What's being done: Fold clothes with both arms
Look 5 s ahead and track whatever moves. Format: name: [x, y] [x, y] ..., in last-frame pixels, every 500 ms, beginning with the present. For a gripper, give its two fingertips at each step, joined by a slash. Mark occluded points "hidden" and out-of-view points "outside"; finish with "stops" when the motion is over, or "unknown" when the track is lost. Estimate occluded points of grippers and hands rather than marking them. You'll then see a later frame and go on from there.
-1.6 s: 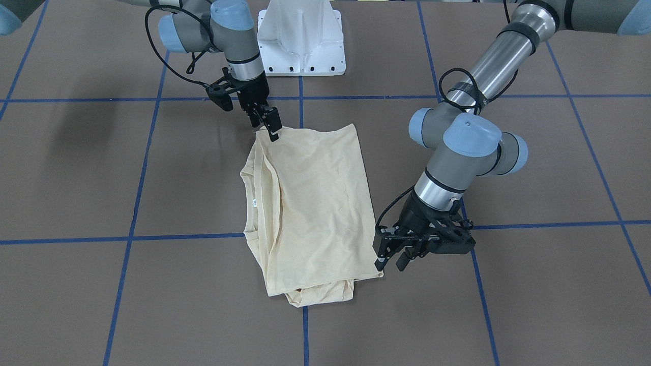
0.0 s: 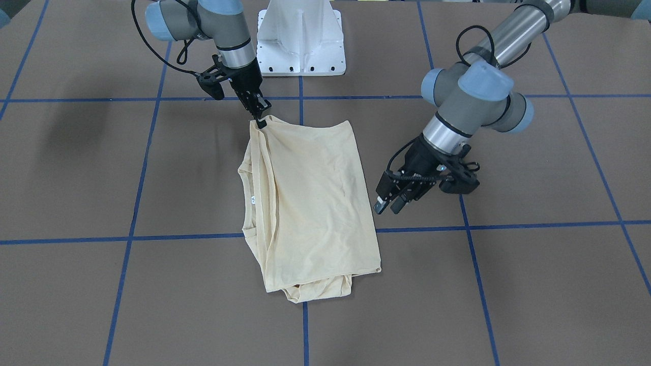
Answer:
cream T-shirt: [309, 207] [308, 203] [307, 199] [306, 198] [306, 198] [307, 189] [307, 169] [310, 157] [317, 172] [325, 187] [327, 194]
robot's left gripper: [392, 212]/[376, 212] [361, 140]/[343, 143] [348, 116]/[331, 121] [343, 115]/[332, 119] [347, 114]/[336, 118] [346, 116]/[339, 119] [343, 108]/[342, 108] [348, 58]/[348, 58] [353, 109]/[352, 109] [381, 186]/[380, 187] [414, 240]/[403, 245]
robot's right gripper: [262, 127]/[262, 126] [262, 119]/[261, 118] [262, 118]/[261, 118] [262, 118]/[261, 117] [262, 118]/[261, 117] [262, 118]/[261, 118] [262, 116]/[261, 116] [252, 84]/[252, 84] [263, 134]/[262, 133] [278, 197]/[277, 196] [276, 264]/[262, 253]

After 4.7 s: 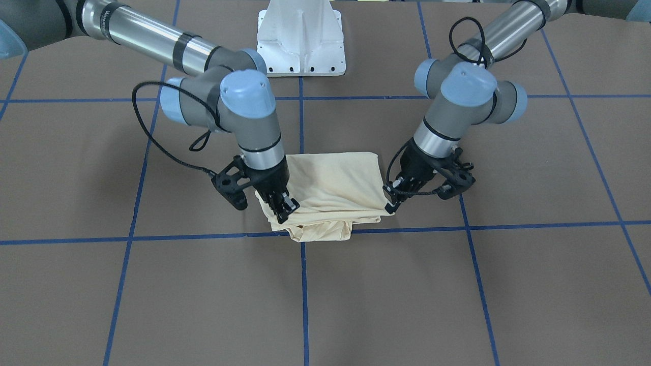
robot's left gripper: [389, 211]/[389, 211] [426, 246]/[408, 252] [481, 246]/[447, 245] [614, 223]/[571, 209] outside outside outside outside outside outside outside
robot's right gripper: [282, 221]/[281, 220] [265, 277]/[242, 261] [162, 296]/[127, 280] outside outside outside outside outside outside stops

